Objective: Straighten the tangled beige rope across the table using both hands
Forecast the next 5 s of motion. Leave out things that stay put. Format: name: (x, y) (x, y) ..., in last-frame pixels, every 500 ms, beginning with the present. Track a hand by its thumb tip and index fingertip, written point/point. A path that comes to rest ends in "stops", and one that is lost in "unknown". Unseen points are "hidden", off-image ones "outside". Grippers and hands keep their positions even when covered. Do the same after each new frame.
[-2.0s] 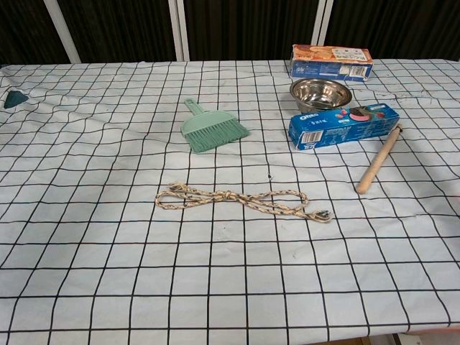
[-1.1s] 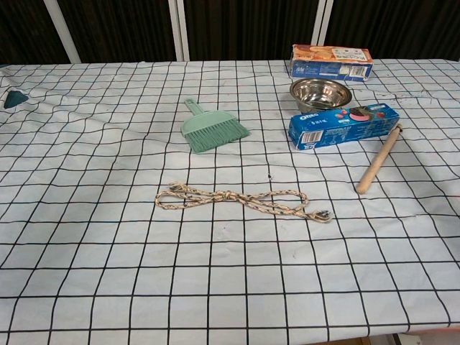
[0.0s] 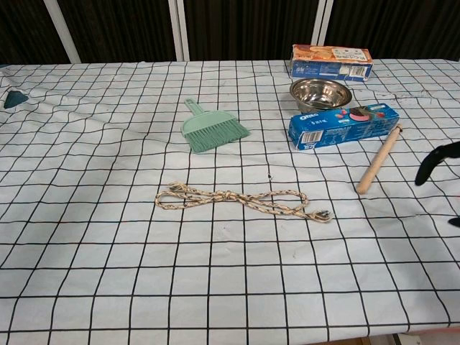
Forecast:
left robot hand: outside outside outside outside outside outside (10, 75)/(52, 39) (53, 116)/(96, 85) (124, 140)/(158, 120) (165, 163)/(192, 146) (178, 186)/(200, 171)
right robot hand: (448, 221)/(418, 184) (356, 223)/(344, 198) (319, 214)/(313, 195) (314, 221)/(312, 208) (313, 221)/(313, 212) (311, 221)/(313, 213) (310, 221)/(313, 214) (310, 222)/(313, 215) (314, 221)/(318, 214) stops

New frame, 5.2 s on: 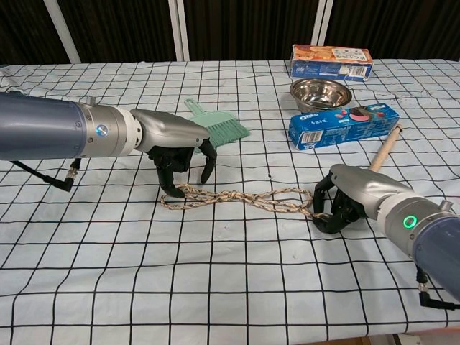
left robot hand: (183, 196)/(203, 182) (188, 191)/(201, 181) (192, 196)/(203, 188) (193, 195)/(202, 187) (193, 194)/(200, 186) (191, 194)/(197, 187) (193, 190)/(199, 185) (198, 185)/(203, 181) (198, 182)/(203, 178) stops

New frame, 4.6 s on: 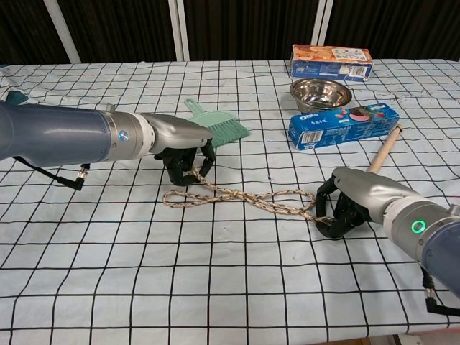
beige braided rope: (246, 198) (244, 198) (244, 198) (243, 198) (244, 191) (252, 164) (267, 115) (258, 143) (252, 119) (255, 150) (259, 163)
left robot hand: (197, 179)/(201, 175) (196, 182)/(201, 180) (195, 184)/(200, 181) (193, 182)/(198, 179) (190, 170)/(196, 167) (166, 138)/(170, 135) (95, 97)/(100, 94) (36, 94)/(42, 91) (17, 119)/(22, 116) (22, 146)/(27, 142) (34, 160)/(40, 156)
right robot hand: (316, 224)/(321, 217) (316, 224)/(320, 217) (316, 224)/(320, 217) (316, 224)/(320, 217) (319, 220)/(322, 213) (352, 185)/(356, 178) outside outside outside outside outside

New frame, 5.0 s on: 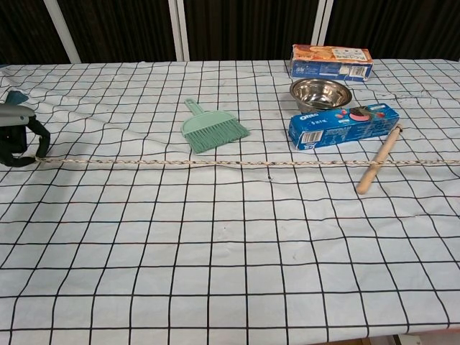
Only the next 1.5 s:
beige braided rope: (259, 163) (260, 172) stops
left robot hand: (34, 160)/(40, 156) (27, 178)/(59, 146) outside outside

